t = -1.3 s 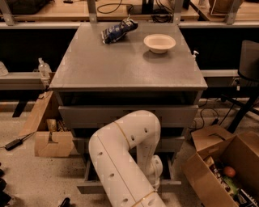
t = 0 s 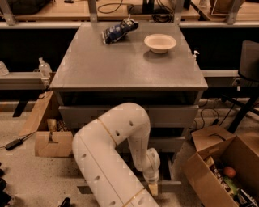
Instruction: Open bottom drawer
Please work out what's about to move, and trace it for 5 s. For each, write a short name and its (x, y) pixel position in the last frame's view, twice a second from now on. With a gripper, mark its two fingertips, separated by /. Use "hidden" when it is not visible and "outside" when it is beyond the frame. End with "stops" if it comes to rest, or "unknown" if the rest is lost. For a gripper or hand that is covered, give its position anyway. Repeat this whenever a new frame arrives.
robot gripper: (155, 195)/(151, 182) (154, 176)/(152, 170) (155, 168)/(155, 165) (158, 167)/(157, 163) (160, 165)/(159, 162) (160, 168)/(159, 165) (159, 172)/(159, 169) (157, 174)/(156, 171) (155, 174)/(155, 171) (154, 180)/(154, 177) (155, 183)/(155, 180)

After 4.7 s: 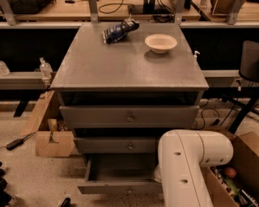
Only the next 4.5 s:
gray drawer with round knob: (129, 172) (129, 174) (129, 178) (129, 181) (129, 183) stops
robot gripper: (155, 181)/(155, 178) (155, 184)/(155, 181) (155, 188)/(155, 185) (156, 192)/(156, 189) (156, 194)/(156, 191) (156, 195)/(156, 193) (156, 196)/(156, 193) (156, 196)/(156, 193) (156, 196)/(156, 193) (157, 196)/(157, 179)

